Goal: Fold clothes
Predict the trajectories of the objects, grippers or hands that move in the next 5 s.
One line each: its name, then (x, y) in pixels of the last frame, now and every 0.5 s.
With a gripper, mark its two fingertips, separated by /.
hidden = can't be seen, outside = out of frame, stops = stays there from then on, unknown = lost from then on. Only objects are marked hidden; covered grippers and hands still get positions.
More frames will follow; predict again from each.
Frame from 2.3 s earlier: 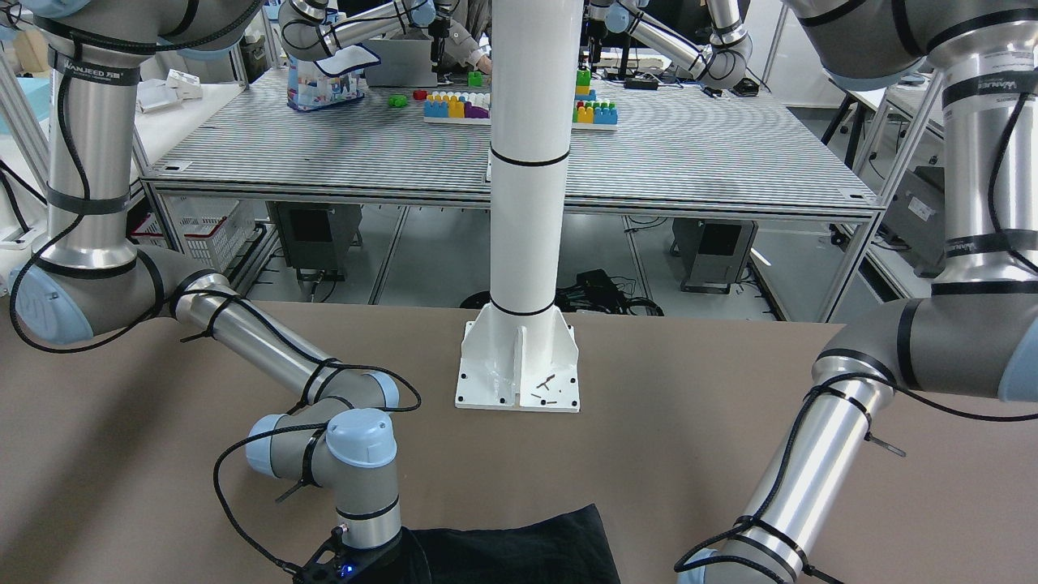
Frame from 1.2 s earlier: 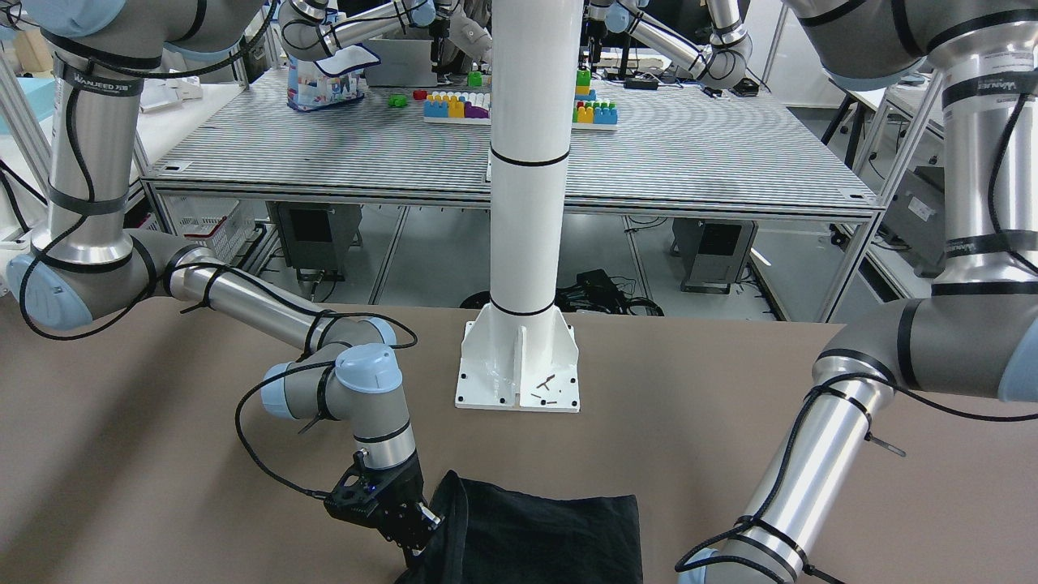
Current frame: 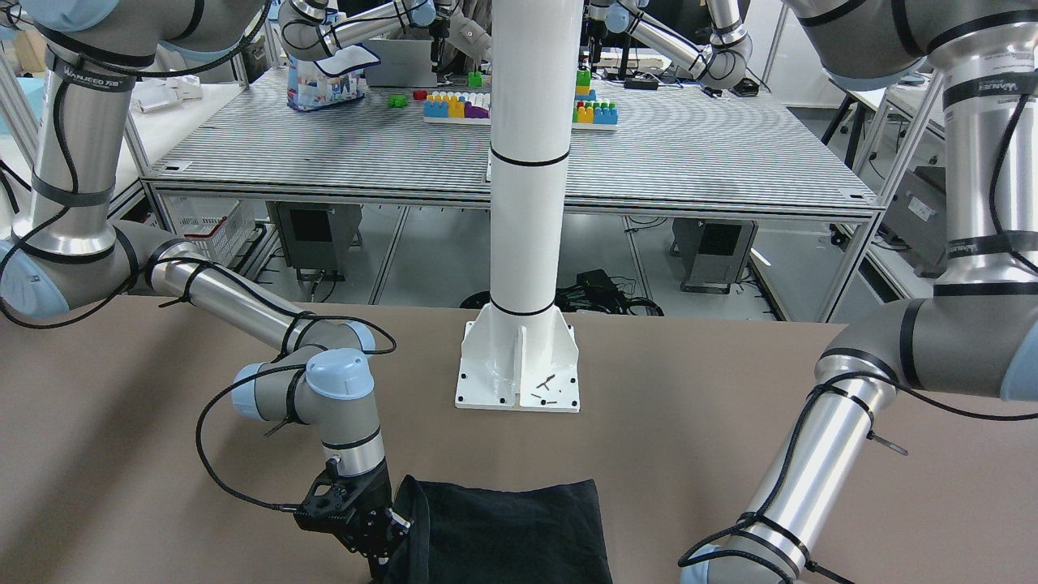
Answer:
black garment: (495, 545) (492, 545) (491, 545) (491, 545) (491, 545) (491, 545) (491, 545) (477, 540) (471, 536) stops
left gripper: (376, 573)/(384, 569) (367, 561)/(407, 552) (382, 523)/(439, 516) (395, 507)/(434, 501) (403, 500)/(425, 494) (405, 498)/(420, 494) (407, 496)/(415, 493) (380, 479)/(387, 478) (372, 479)/(403, 476) (369, 484)/(427, 478) (372, 493)/(429, 486)

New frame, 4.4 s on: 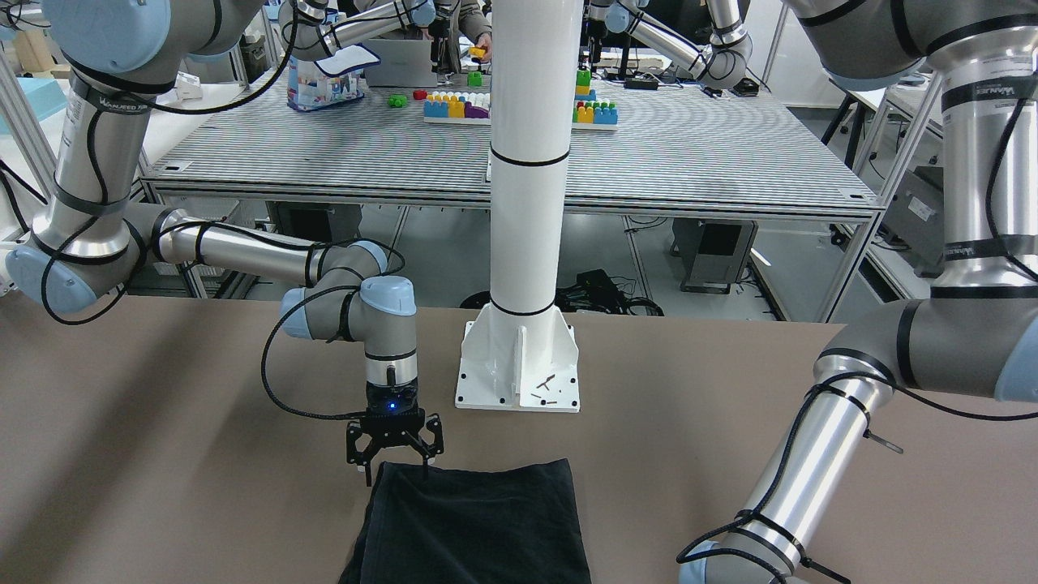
left gripper: (368, 483)/(427, 477) (372, 492)/(428, 485) (374, 499)/(428, 491) (370, 504)/(422, 496) (370, 505)/(422, 496) (370, 505)/(422, 496) (369, 505)/(421, 496) (369, 506)/(420, 496) (362, 510)/(414, 503) (343, 524)/(393, 524) (349, 524)/(391, 525)
right gripper: outside outside outside (584, 537)/(631, 534) (563, 497)/(606, 502) (544, 461)/(582, 472) (549, 463)/(575, 471) (553, 464)/(568, 470) stops

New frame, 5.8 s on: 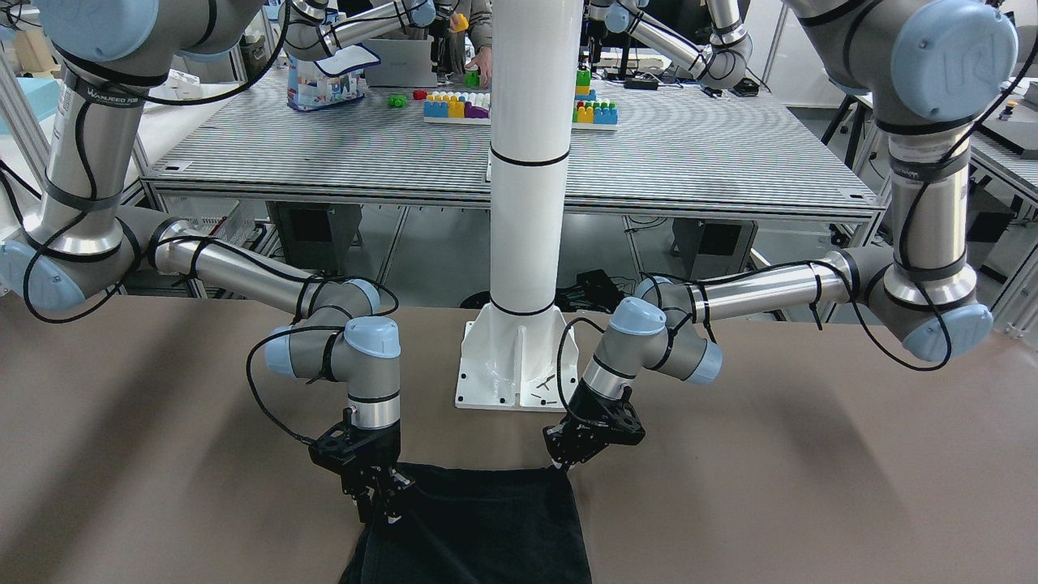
black garment: (469, 534) (469, 534) (473, 532) (478, 531) (480, 526) (481, 522) (468, 542) (454, 572) (452, 579) (444, 578) (435, 578)
left gripper: (365, 521)/(391, 522) (376, 519)/(390, 518) (387, 510)/(398, 507) (399, 498)/(409, 495) (393, 497)/(403, 494) (385, 498)/(395, 494) (370, 537)/(380, 535) outside outside outside (373, 581)/(420, 578)
right gripper: (558, 467)/(564, 470) (559, 469)/(566, 472) (558, 461)/(564, 465) (555, 452)/(561, 455) (565, 454)/(572, 457) (576, 457)/(584, 459) (582, 459)/(590, 461) outside outside outside outside

